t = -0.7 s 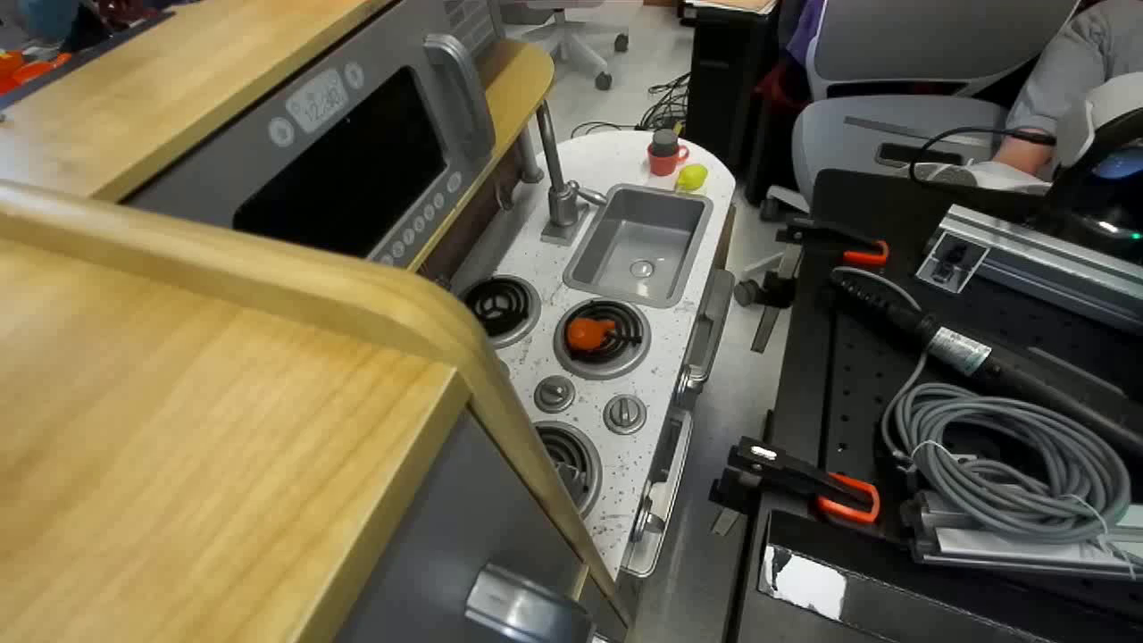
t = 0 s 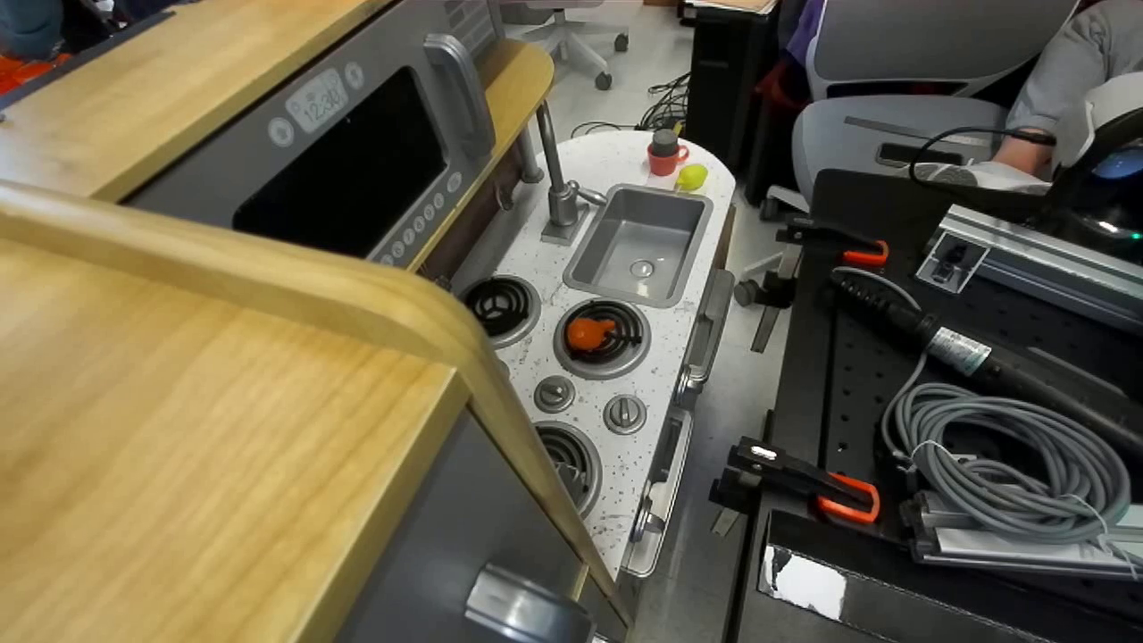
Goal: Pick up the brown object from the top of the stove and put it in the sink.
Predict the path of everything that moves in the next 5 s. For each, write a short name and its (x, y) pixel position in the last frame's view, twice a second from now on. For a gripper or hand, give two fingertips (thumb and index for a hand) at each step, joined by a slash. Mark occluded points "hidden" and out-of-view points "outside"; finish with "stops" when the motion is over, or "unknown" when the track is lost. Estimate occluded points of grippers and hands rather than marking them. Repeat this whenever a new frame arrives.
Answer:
human hand: outside outside outside outside outside outside outside (872, 5)/(855, 27) (869, 4)/(849, 30) (868, 7)/(843, 37) (855, 14)/(835, 44)
gripper: outside outside outside outside outside (710, 29)/(676, 91) (714, 185)/(695, 246) (686, 251)/(673, 308) (638, 284)/(622, 338) (597, 303)/(580, 359) (592, 312)/(576, 367)

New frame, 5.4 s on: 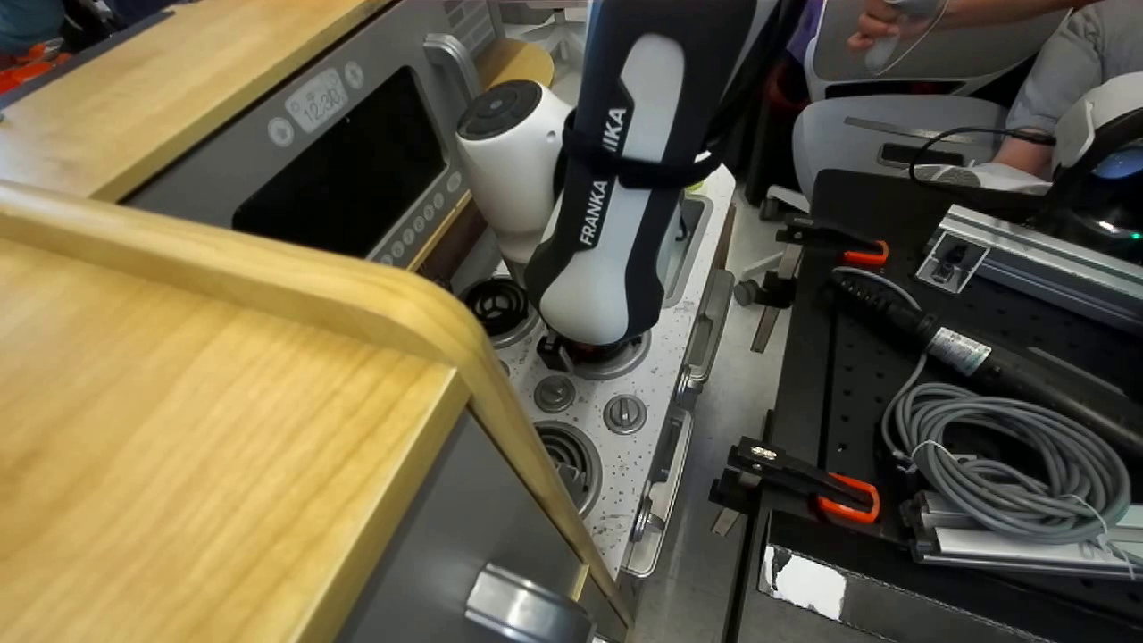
brown toy chicken drumstick: (589, 332) (601, 326) (658, 225) (699, 194) (718, 185) (683, 202) (676, 216) (668, 228) (669, 233) (673, 236) (677, 239)
human hand: (875, 2)/(859, 20) outside outside outside outside (809, 5)/(798, 18) (792, 7)/(780, 26) (788, 14)/(773, 38) outside outside outside
gripper: (584, 323)/(574, 360) (589, 328)/(584, 343) (645, 237)/(643, 242) (706, 179)/(703, 183) (713, 194)/(709, 198) (682, 206)/(679, 210) (678, 222)/(675, 225) (662, 230)/(658, 233) (669, 238)/(661, 247) (675, 216)/(648, 245) (679, 183)/(643, 222)

